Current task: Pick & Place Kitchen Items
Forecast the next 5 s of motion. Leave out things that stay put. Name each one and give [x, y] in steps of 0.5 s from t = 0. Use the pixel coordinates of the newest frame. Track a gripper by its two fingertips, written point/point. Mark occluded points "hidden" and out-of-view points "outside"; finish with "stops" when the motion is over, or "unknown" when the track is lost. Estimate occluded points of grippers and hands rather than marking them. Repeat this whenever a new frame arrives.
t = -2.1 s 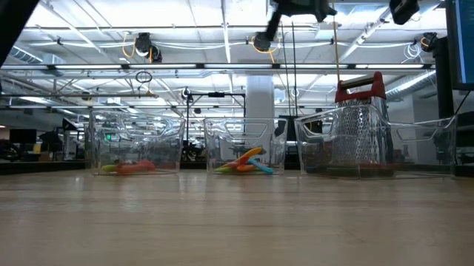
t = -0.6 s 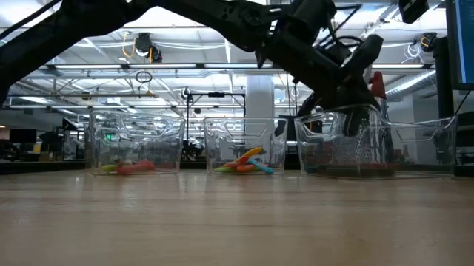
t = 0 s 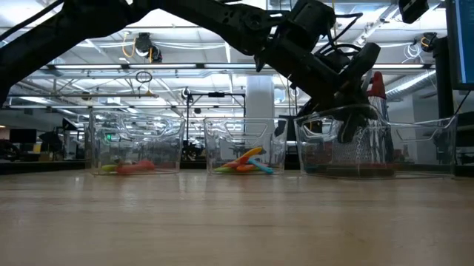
black can opener: [351, 124] [350, 138] [349, 139] [361, 169] [367, 171] stops
robot's left gripper: [369, 119]/[375, 115] [369, 133]/[376, 129] [368, 133]/[375, 129] [364, 133]/[376, 127] [362, 119]/[379, 109] [333, 79]/[346, 67] [294, 66]/[306, 53] [275, 52]/[286, 38] [217, 44]/[225, 29] [154, 40]/[156, 24] [119, 46]/[116, 29]

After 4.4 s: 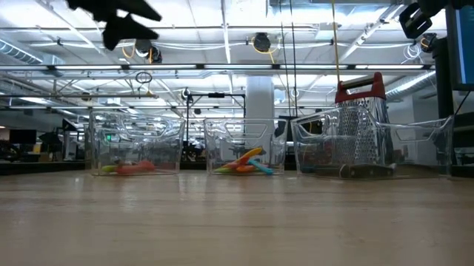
robot's left gripper: [165, 37]/[168, 20] [125, 45]/[122, 28] [110, 61]/[105, 45] [115, 74]/[111, 60] [114, 83]/[111, 70] [114, 91]/[111, 78] [109, 103]/[108, 91] [111, 100]/[109, 87] stops
robot's right gripper: outside outside outside [416, 2]/[406, 12] [438, 3]/[424, 14] [423, 36]/[411, 44] stops

